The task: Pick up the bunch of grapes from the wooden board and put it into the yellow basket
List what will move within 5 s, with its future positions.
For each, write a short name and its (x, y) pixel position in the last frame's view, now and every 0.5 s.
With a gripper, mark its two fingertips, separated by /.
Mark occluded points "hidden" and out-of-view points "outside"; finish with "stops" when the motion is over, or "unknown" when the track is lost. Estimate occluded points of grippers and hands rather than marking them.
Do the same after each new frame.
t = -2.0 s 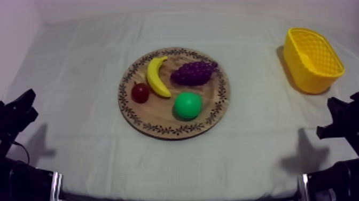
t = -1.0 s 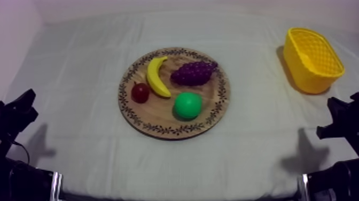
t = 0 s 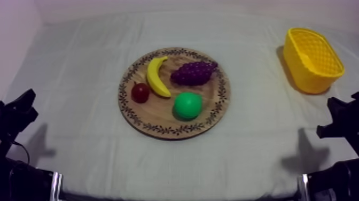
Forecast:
robot's right gripper: (334, 105)/(334, 105) (334, 105)/(334, 105) (333, 105)/(333, 105) (337, 97)/(338, 97) (342, 68)/(343, 67) (334, 33)/(334, 33) (297, 15)/(298, 14) (255, 4)/(255, 4) (226, 3)/(226, 2) (208, 10)/(208, 10) (198, 25)/(198, 24)

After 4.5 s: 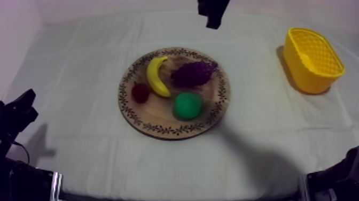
purple grape bunch: (194, 74) (194, 74) (194, 74) (194, 74) (194, 74) (194, 74) (194, 70) (196, 52) (229, 11) (284, 0) (318, 4)
robot's right gripper: (208, 10)/(208, 10) (198, 25)/(198, 24) (196, 46)/(200, 34) (198, 58)/(203, 37) (198, 67)/(203, 43) (197, 79)/(201, 56) (197, 83)/(201, 64) (198, 66)/(203, 49) (222, 23)/(234, 7) outside (306, 3)/(326, 0)

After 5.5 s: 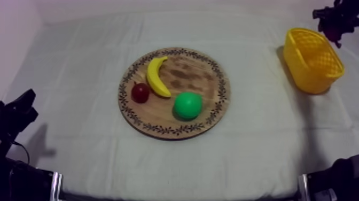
purple grape bunch: (332, 29) (324, 45) (318, 51) (311, 62) stops
robot's right gripper: (322, 28)/(342, 29) (315, 49)/(333, 48) (309, 53)/(327, 52) (305, 52)/(328, 50) (320, 44)/(341, 42) (333, 49)/(350, 48) (336, 66)/(352, 65) (336, 90)/(349, 88) (333, 108)/(340, 107) (335, 104)/(336, 104) (335, 104)/(335, 104)

